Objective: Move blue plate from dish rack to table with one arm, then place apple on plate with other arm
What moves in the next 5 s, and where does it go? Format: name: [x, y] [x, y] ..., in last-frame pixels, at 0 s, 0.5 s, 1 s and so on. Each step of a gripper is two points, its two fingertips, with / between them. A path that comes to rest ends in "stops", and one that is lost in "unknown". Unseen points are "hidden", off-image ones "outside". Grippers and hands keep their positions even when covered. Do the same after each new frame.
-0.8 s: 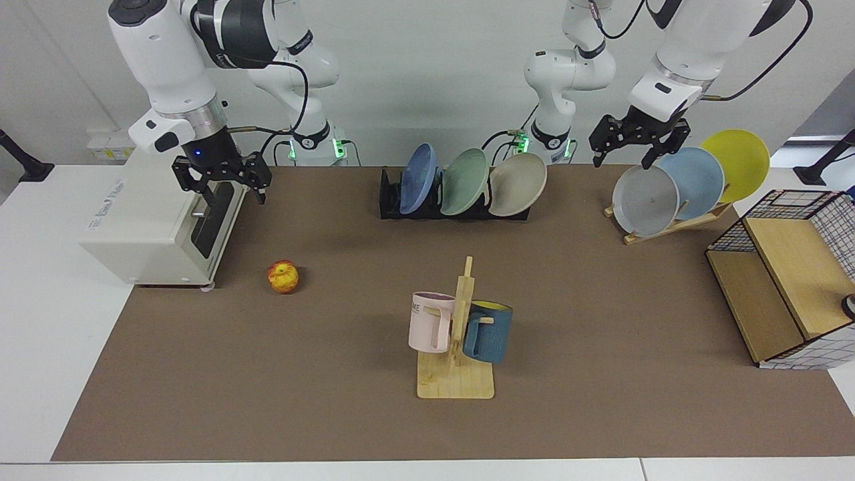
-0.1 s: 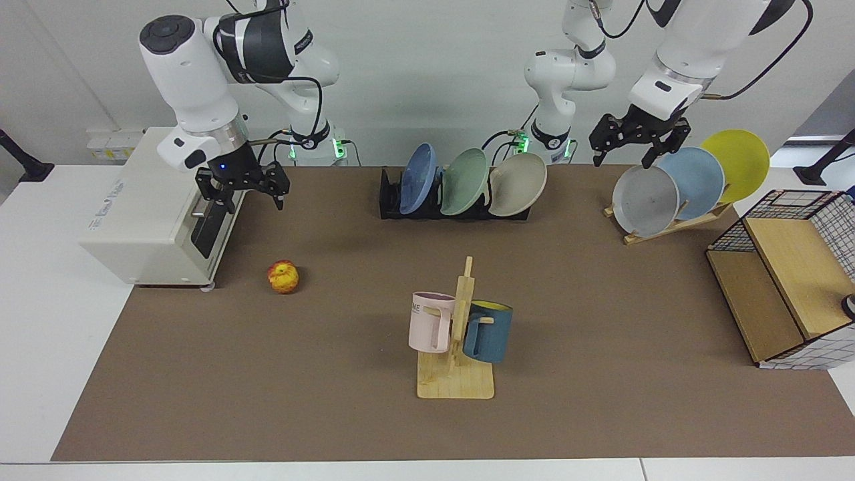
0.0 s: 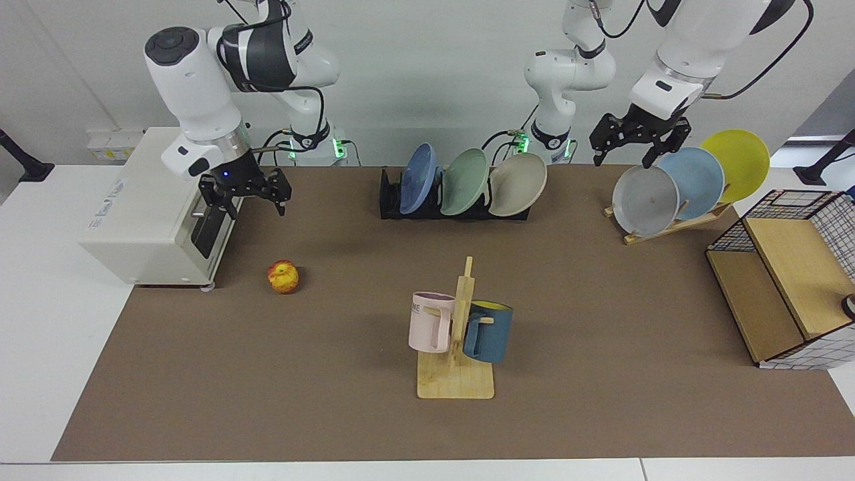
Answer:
red-yellow apple: [282, 277] [282, 277] [282, 277] [281, 278] [277, 282] [293, 277] [312, 270] [326, 266] [319, 268] [311, 271] [304, 272]
blue plate: [418, 178] [418, 178] [418, 178] [418, 178] [418, 179] [415, 176] [415, 170] [434, 166] [482, 201] [477, 236] [463, 255]
left gripper: [234, 218]/[282, 215] [258, 268]/[300, 264] [263, 277]/[302, 272] [264, 278]/[298, 274] [261, 280]/[294, 277] [276, 275]/[311, 272] [294, 268]/[331, 265] [307, 263]/[345, 261] [301, 265]/[339, 263] [292, 267]/[330, 265] [286, 268]/[322, 267]
right gripper: [596, 167]/[645, 168] [593, 164]/[641, 167] [538, 156]/[583, 161] [463, 155]/[505, 159] [415, 162]/[451, 163] [411, 156]/[433, 158] [417, 147]/[425, 149] [438, 145]/[447, 147] [497, 182]/[505, 186] [499, 221]/[503, 229] [485, 243]/[487, 251]

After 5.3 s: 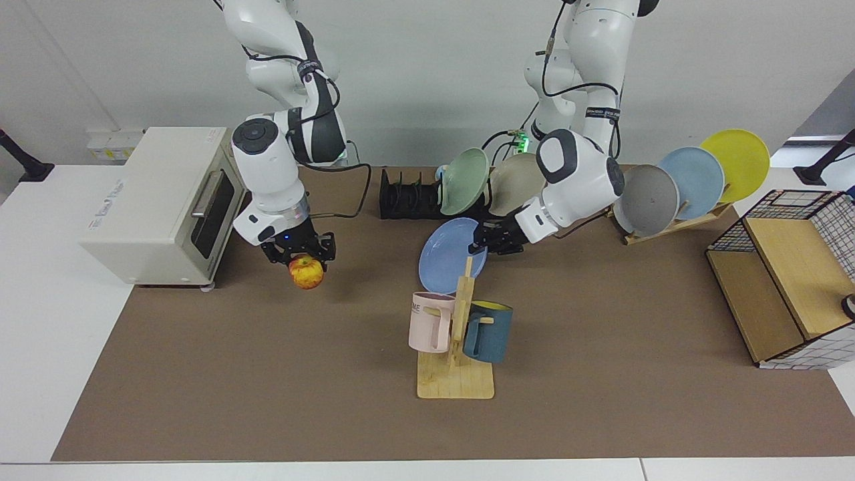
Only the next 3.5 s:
red-yellow apple: [306, 271] [317, 267] [370, 256] [414, 255] [442, 258] stops
left gripper: [289, 267]/[325, 266] [300, 263]/[336, 261] [353, 253]/[389, 251] [398, 252]/[431, 249] [426, 256]/[458, 254] [432, 260]/[464, 257] [414, 262]/[455, 259] [354, 262]/[398, 262]
right gripper: [472, 244]/[474, 253] [464, 246]/[487, 261] [481, 242]/[518, 253] [523, 205]/[569, 214] [589, 182]/[639, 187] [594, 166]/[645, 172] [604, 166]/[656, 171] [604, 166]/[656, 171]

